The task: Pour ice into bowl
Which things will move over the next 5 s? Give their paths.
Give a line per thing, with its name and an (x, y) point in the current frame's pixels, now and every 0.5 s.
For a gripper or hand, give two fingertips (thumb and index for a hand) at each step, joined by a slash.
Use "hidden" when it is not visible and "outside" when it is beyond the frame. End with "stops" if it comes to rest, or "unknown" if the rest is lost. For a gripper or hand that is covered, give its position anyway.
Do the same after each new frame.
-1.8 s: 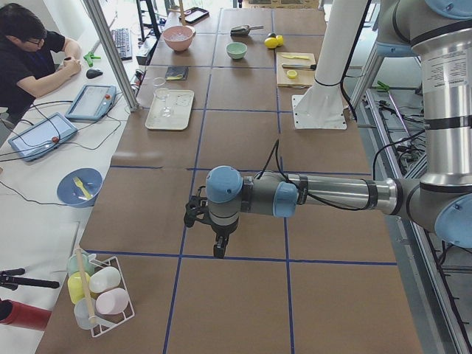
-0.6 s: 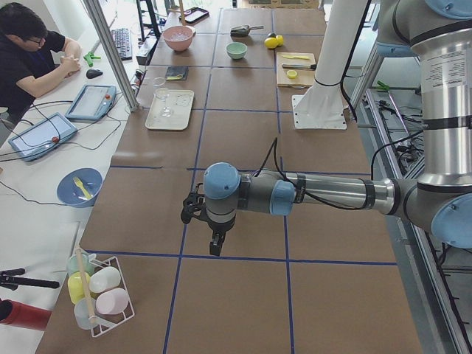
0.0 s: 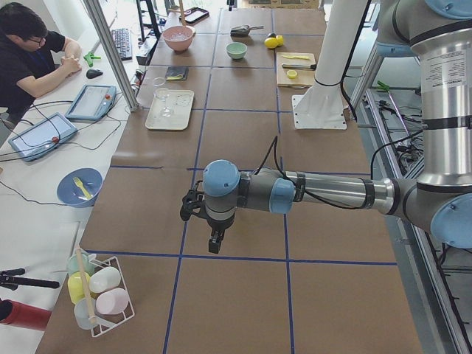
green bowl: (237, 50) (237, 50) (237, 50) (238, 51) (239, 54) (236, 76) (233, 98) (234, 118) stops
robot's left gripper: (217, 248)/(224, 223) (216, 248)/(224, 222) (216, 247)/(224, 222) (215, 247)/(223, 221) (215, 247)/(223, 221) (215, 247)/(223, 222) (215, 247)/(223, 222) (215, 247)/(223, 222) (215, 247)/(223, 222) (209, 239)/(218, 214) (195, 219)/(207, 196)
robot's right gripper: (232, 9)/(230, 4) (232, 32)/(230, 26) (238, 46)/(236, 39) (238, 47)/(238, 45) (236, 47)/(236, 47) (233, 64)/(233, 64) (235, 92)/(235, 92) (236, 112)/(236, 112) (235, 115)/(236, 112) (214, 87)/(217, 78) (208, 41)/(208, 33)

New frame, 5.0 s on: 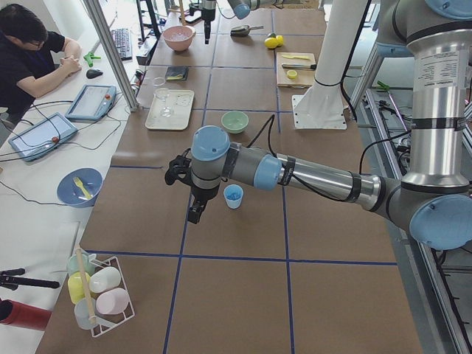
robot's left gripper: (196, 220)/(208, 197) (175, 197)/(194, 179) (186, 182)/(204, 165) (207, 183)/(219, 166) (218, 191)/(226, 173) (227, 199)/(232, 181) (235, 199)/(239, 181) (241, 197)/(245, 180) (242, 202)/(245, 185) (241, 204)/(245, 187) (240, 205)/(243, 188)
robot's right gripper: (208, 44)/(208, 36) (213, 19)/(210, 12) (219, 12)/(216, 5) (222, 12)/(219, 6) stops

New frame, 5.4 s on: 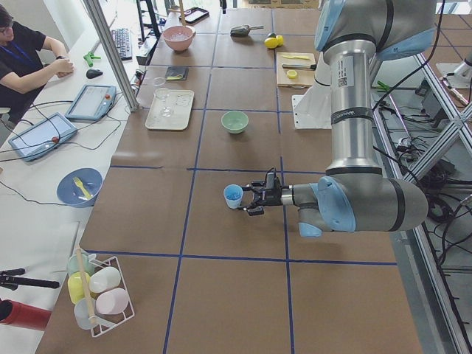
light blue cup: (233, 196) (232, 197) (232, 198) (232, 197) (232, 197) (232, 197) (230, 189) (229, 170) (228, 147) (227, 132) (226, 126)
robot's left gripper: (237, 207)/(240, 190) (234, 208)/(237, 191) (230, 209)/(232, 192) (228, 208)/(230, 191) (226, 209)/(228, 192) (226, 208)/(228, 192) (224, 201)/(226, 189) (221, 179)/(224, 168) (219, 151)/(224, 141) (219, 140)/(224, 134) (217, 130)/(223, 129)

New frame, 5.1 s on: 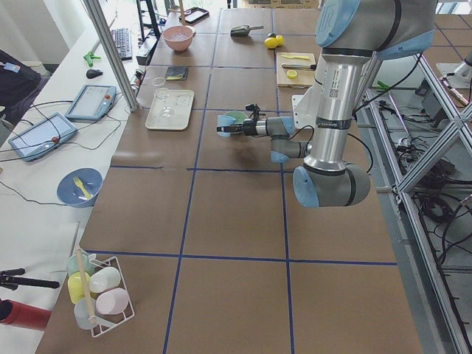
light blue cup: (226, 125) (227, 123) (227, 120) (228, 118) (228, 117) (228, 116) (228, 114) (229, 111) (230, 108) (235, 101) (242, 93)
robot's left gripper: (217, 130)/(222, 129) (217, 125)/(222, 128) (220, 116)/(223, 124) (220, 112)/(222, 123) (220, 112)/(222, 124) (221, 110)/(222, 123) (221, 110)/(222, 123) (221, 108)/(222, 120) (222, 107)/(224, 115) (228, 106)/(233, 104) (232, 101)/(237, 92)

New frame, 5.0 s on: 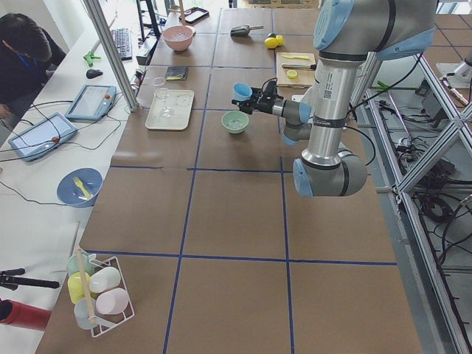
light blue cup: (242, 92) (242, 107) (243, 121) (245, 131) (249, 137) (244, 147) (232, 160) (227, 171) (224, 182) (221, 191) (222, 192)
hand on the left: (9, 109)/(10, 114) (12, 98)/(14, 102) (14, 87)/(18, 91) (21, 77)/(26, 81) (31, 68)/(36, 73) (49, 63)/(54, 68) (71, 61)/(76, 65) (78, 60)/(83, 64) stops
hand on the right: outside outside (45, 77)/(48, 82) (44, 71)/(47, 76) (43, 59)/(46, 65) (49, 58)/(53, 63) (61, 64)/(65, 68) (65, 65)/(69, 70) stops
robot's left gripper: (232, 101)/(237, 92) (232, 109)/(237, 100) (232, 130)/(237, 121) (238, 140)/(246, 132) (242, 148)/(251, 140) (242, 155)/(249, 144) (227, 169)/(231, 157) (220, 183)/(222, 170) (217, 196)/(218, 183) (216, 203)/(217, 190) (217, 203)/(217, 191)

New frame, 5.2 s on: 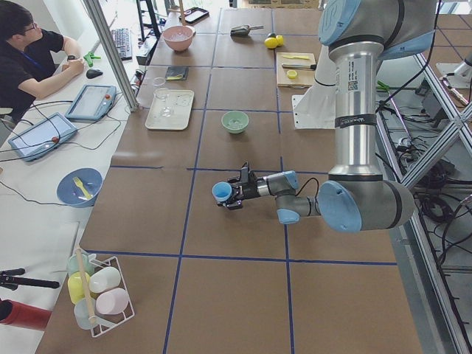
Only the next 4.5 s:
hand on the right: (66, 64)/(71, 69) (52, 52)/(54, 58) (38, 40)/(39, 48) (40, 40)/(41, 49) (44, 41)/(46, 50) (49, 43)/(51, 51) stops
robot's left gripper: (218, 204)/(219, 187) (215, 195)/(216, 177) (208, 190)/(208, 171) (196, 184)/(201, 168) (178, 195)/(190, 183) (159, 221)/(176, 207) (173, 254)/(186, 232) (196, 262)/(205, 235) (194, 253)/(204, 227) (194, 250)/(205, 224)
robot's right gripper: (233, 6)/outside (233, 6)/outside (233, 6)/outside (233, 5)/outside (231, 4)/outside (229, 1)/outside (222, 11)/(220, 6) (223, 36)/(221, 32) (233, 69)/(232, 61) (233, 98)/(234, 87)

